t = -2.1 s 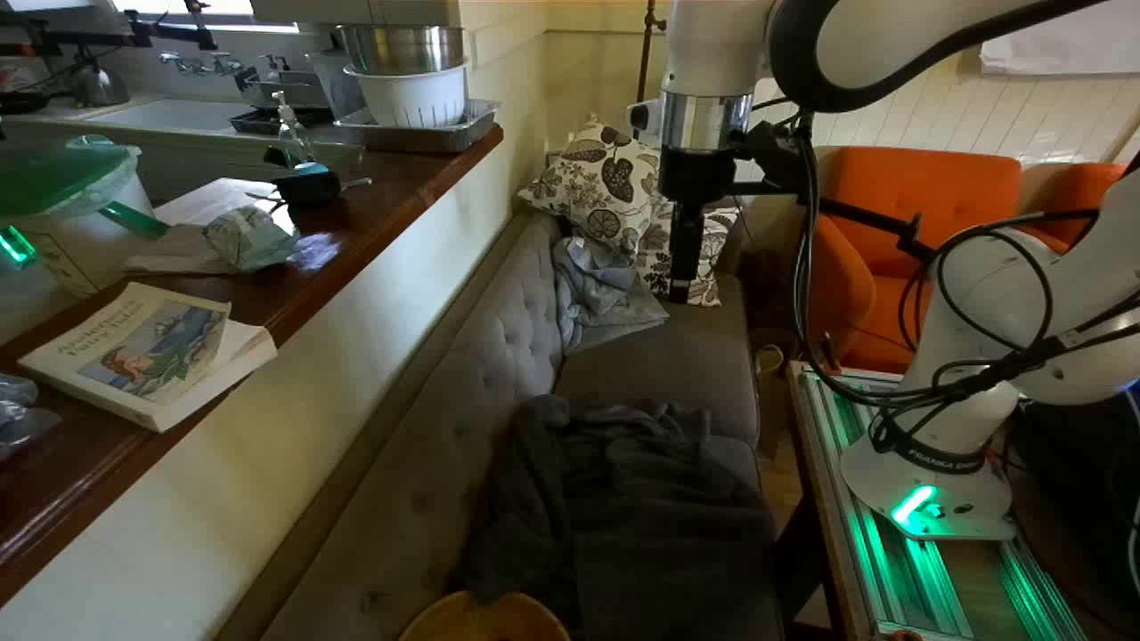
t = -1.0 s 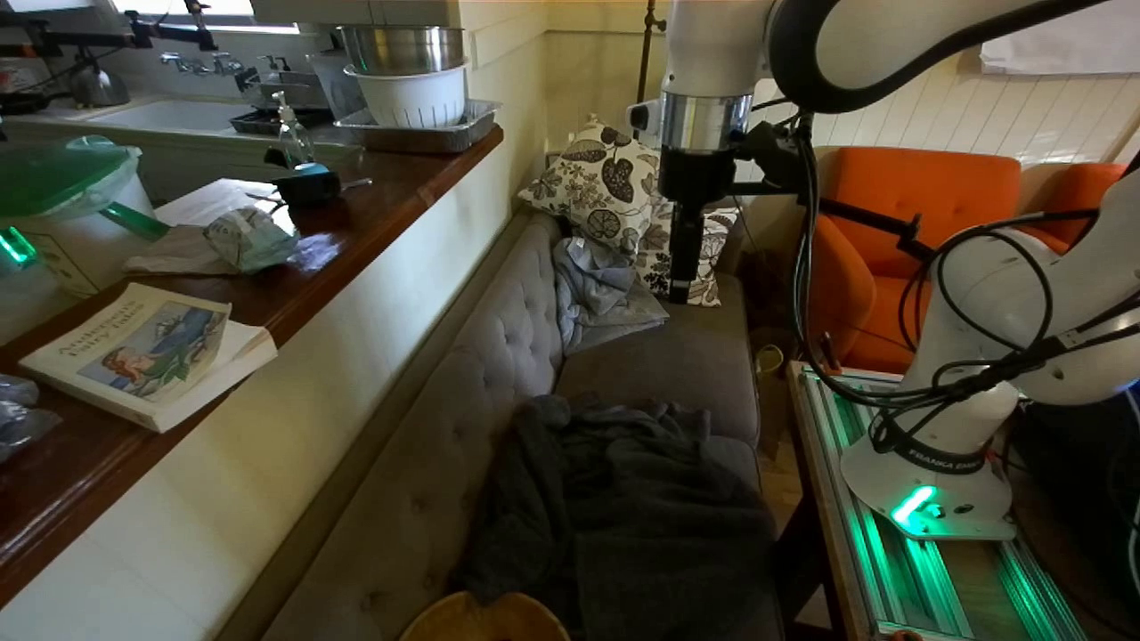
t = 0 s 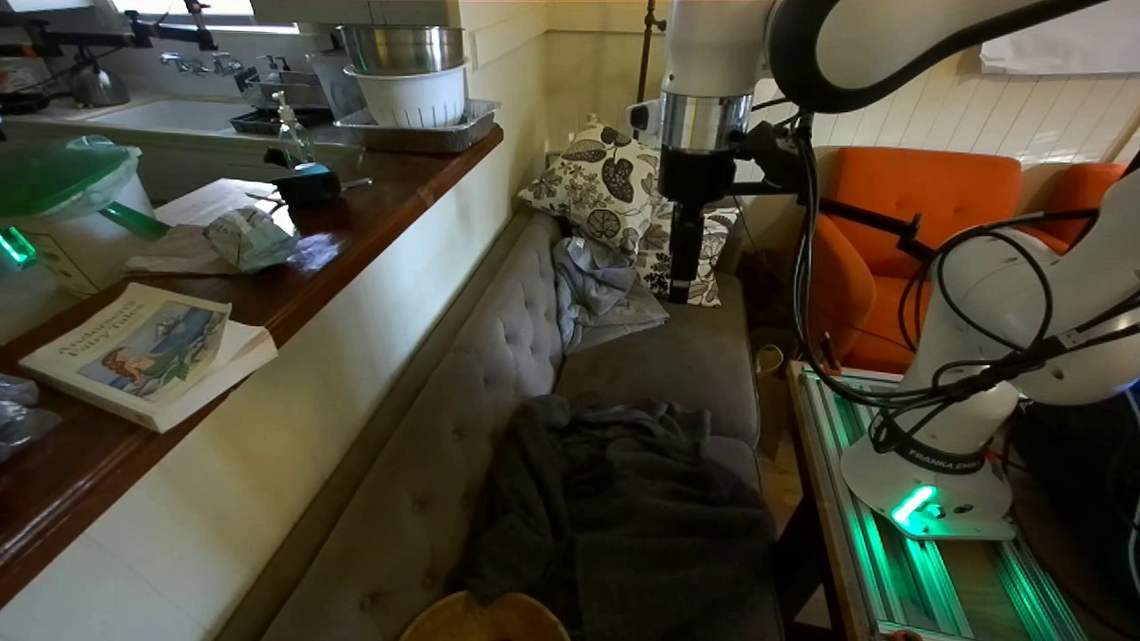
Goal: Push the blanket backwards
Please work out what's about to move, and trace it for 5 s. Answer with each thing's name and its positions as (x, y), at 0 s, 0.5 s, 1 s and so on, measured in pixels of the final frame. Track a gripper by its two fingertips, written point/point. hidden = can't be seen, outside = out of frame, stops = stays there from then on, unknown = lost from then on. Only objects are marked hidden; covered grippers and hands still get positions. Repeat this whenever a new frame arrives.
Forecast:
gripper: (678, 263)/(675, 298) (671, 269)/(667, 303) (629, 299)/(616, 327) (631, 337)/(611, 362) (651, 376)/(625, 397) (658, 408)/(626, 425) (646, 418)/(612, 431) (644, 445)/(608, 447) (646, 448)/(609, 450) (639, 446)/(602, 448) (634, 456)/(597, 460)

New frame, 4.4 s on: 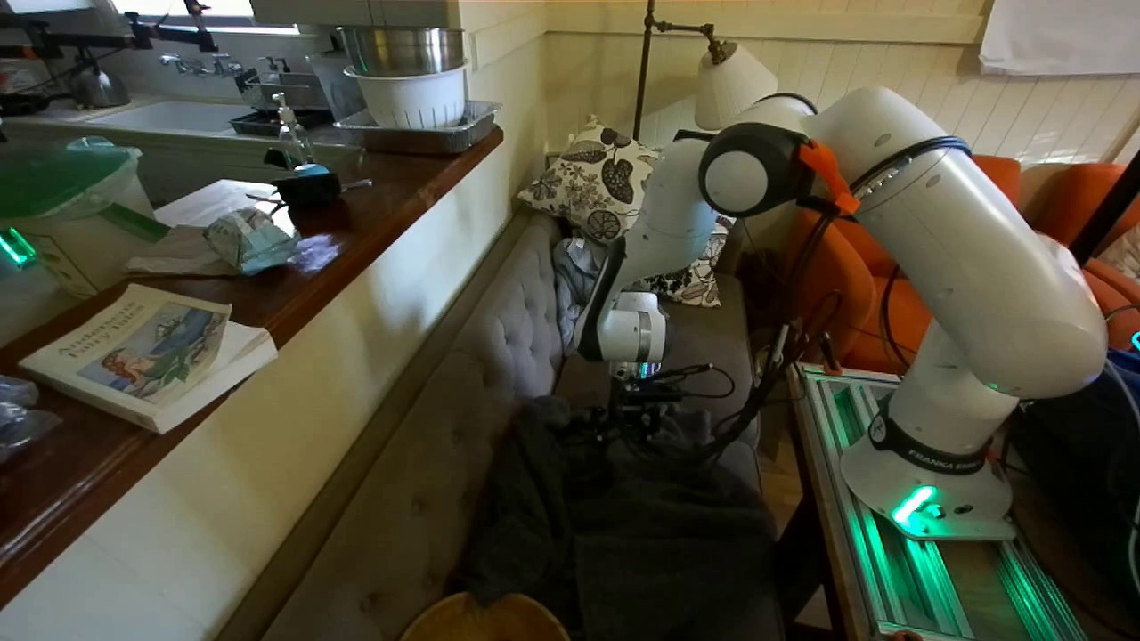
dark gray blanket: (620, 524) (620, 524) (620, 524) (620, 524) (620, 524) (620, 524) (620, 525) (617, 524) (603, 513) (590, 500) (588, 496)
gripper: (642, 447)/(605, 448) (631, 455)/(594, 459) (643, 459)/(606, 463) (631, 475)/(596, 483) (622, 481)/(606, 485) (618, 488)/(616, 489) (618, 487)/(617, 488) (615, 444)/(613, 444) (616, 394)/(614, 394) (629, 348)/(627, 347) (629, 351)/(628, 351)

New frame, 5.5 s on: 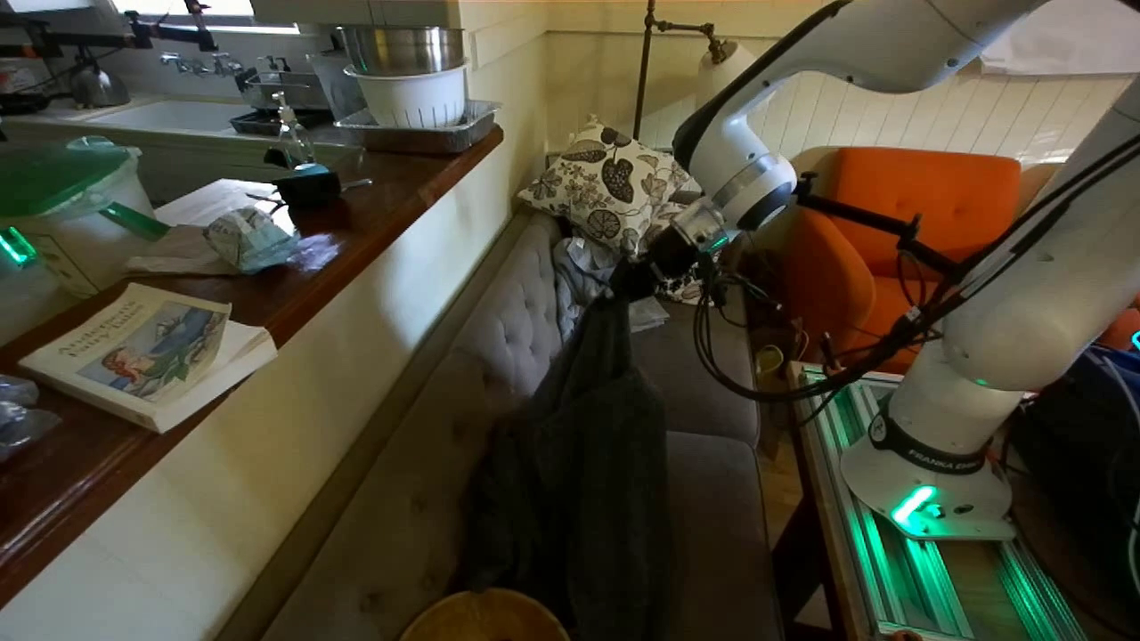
dark gray blanket: (574, 481) (572, 417) (604, 338) (610, 355) (613, 370) (615, 385) (614, 399) (606, 413) (590, 446) (594, 460) (595, 461)
gripper: (600, 310)/(599, 309) (606, 199)/(605, 197) (640, 98)/(640, 97) (620, 157)/(620, 157) (621, 188)/(620, 188) (642, 197)/(642, 198) (629, 230)/(629, 231) (625, 245)/(624, 247) (571, 314)/(570, 315) (573, 330)/(572, 331) (574, 333)/(573, 335)

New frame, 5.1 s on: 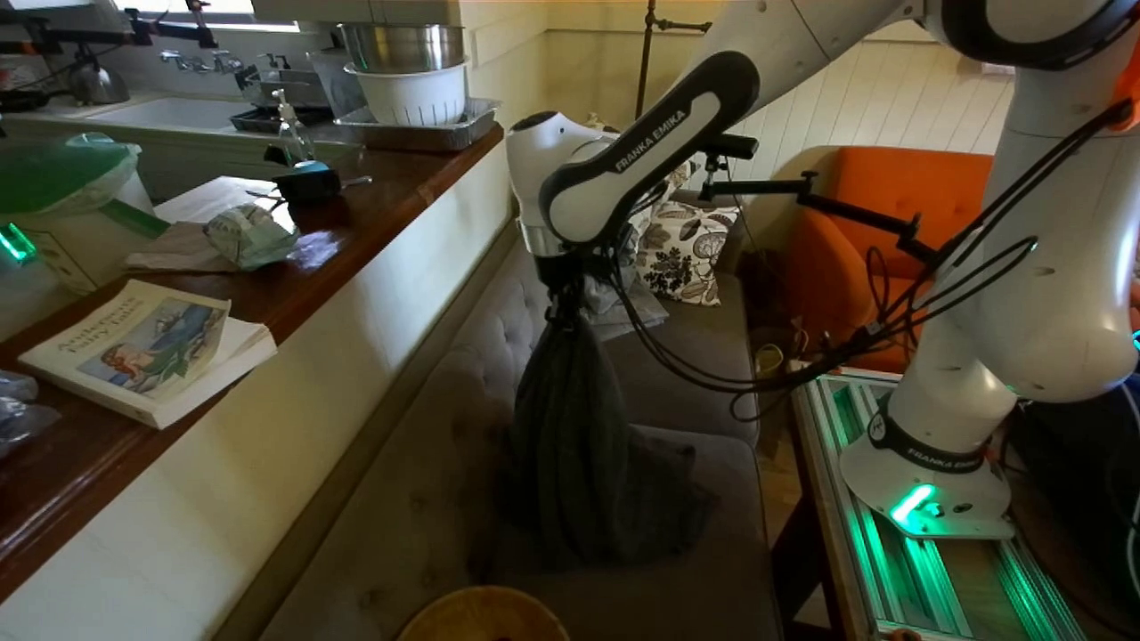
dark gray blanket: (595, 461) (594, 473) (593, 485) (594, 489) stops
gripper: (575, 335)/(574, 337) (608, 378)/(608, 379) (607, 416)/(606, 418) (609, 418)/(608, 420) (646, 457)/(646, 459) (655, 460)/(652, 468) (660, 427)/(650, 443) (676, 422)/(663, 432) (673, 424)/(657, 435) (679, 430)/(666, 450) (677, 430)/(666, 451)

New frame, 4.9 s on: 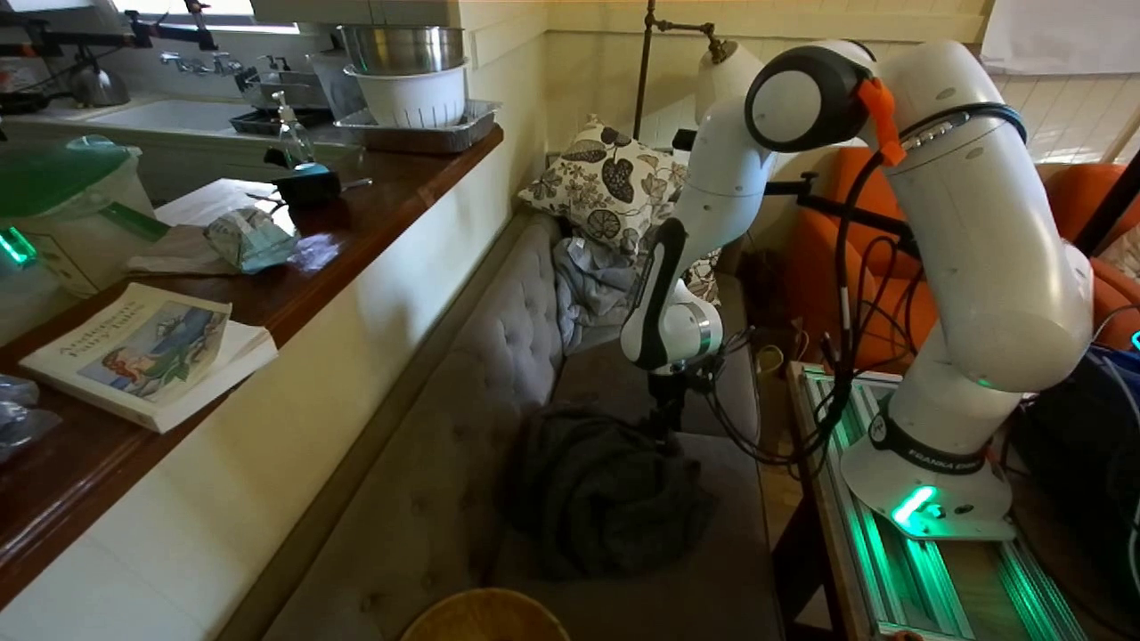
gripper: (677, 429)/(664, 450) (705, 439)/(703, 462) (703, 469)/(706, 492) (693, 465)/(692, 489) (672, 457)/(664, 483) (693, 447)/(684, 477) (678, 486)/(674, 516) (671, 489)/(665, 516) (662, 497)/(656, 517) (661, 507)/(658, 513) (666, 488)/(666, 488)

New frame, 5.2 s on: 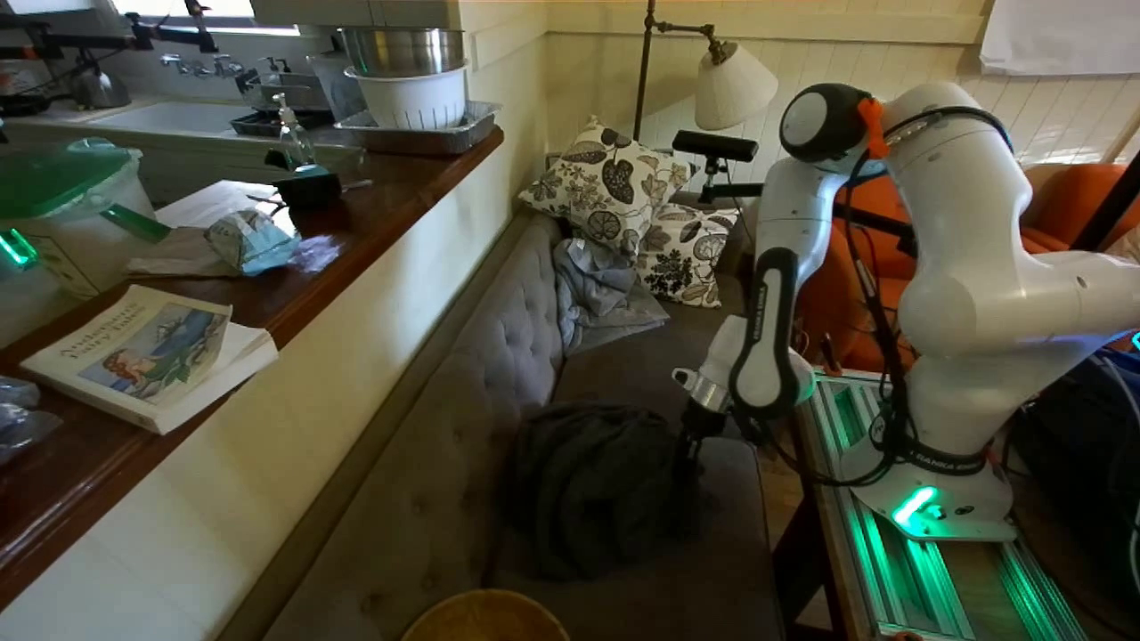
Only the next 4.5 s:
dark gray blanket: (598, 490) (595, 478) (596, 474) (597, 474) (586, 463) (558, 462) (539, 465) (531, 466) stops
gripper: (671, 478)/(671, 478) (658, 443)/(658, 443) (663, 433)/(663, 433) (666, 432)/(666, 432) (649, 416)/(649, 416) (595, 395)/(595, 395) (550, 422)/(550, 422) (544, 376)/(544, 376) (536, 373)/(536, 373) (519, 370)/(519, 370)

